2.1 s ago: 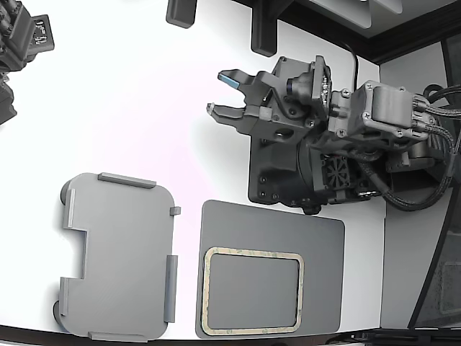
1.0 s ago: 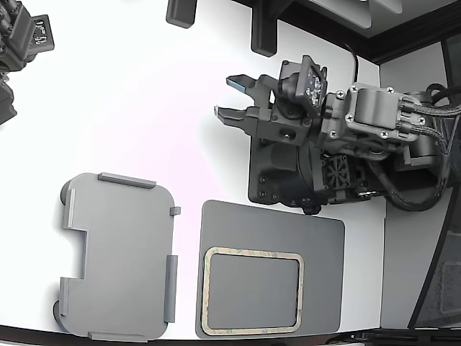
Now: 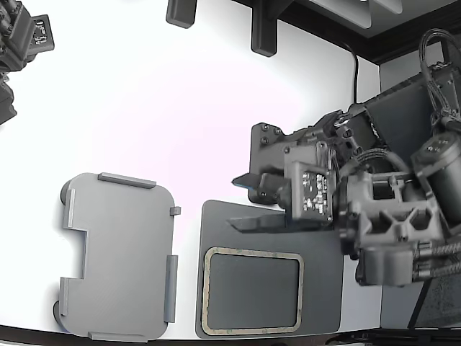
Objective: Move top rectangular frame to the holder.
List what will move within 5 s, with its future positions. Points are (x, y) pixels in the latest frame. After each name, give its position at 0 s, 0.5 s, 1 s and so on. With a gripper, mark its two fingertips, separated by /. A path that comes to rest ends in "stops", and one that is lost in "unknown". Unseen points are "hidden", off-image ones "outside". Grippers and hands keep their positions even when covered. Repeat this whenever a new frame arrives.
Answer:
tan rectangular frame: (253, 291) (253, 291) (253, 291) (253, 291) (253, 291) (253, 292) (255, 294) (257, 306) (259, 332) (170, 296) (135, 260)
black robot gripper: (232, 182)/(227, 221) (261, 249)/(258, 280) (259, 247)/(257, 276) (258, 245)/(256, 273) (257, 243)/(256, 270) (256, 245)/(254, 266) (255, 250)/(254, 261) (254, 258)/(253, 264) (252, 270)/(249, 277) (202, 249)/(200, 253) (179, 233)/(176, 235)

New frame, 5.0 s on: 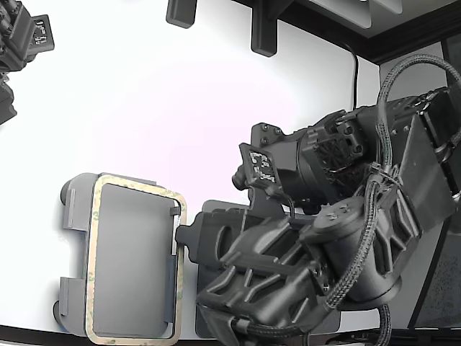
tan rectangular frame: (135, 260) (130, 258) (125, 257) (124, 257) (123, 257) stops
black robot gripper: (179, 233)/(176, 235) (172, 231)/(169, 233) (166, 230)/(163, 232) (165, 230)/(162, 232) (164, 231)/(161, 233) (164, 230)/(160, 233) (163, 229)/(159, 234) (171, 211)/(156, 221) (184, 184)/(158, 199) (203, 135)/(186, 160) (222, 87)/(215, 120)

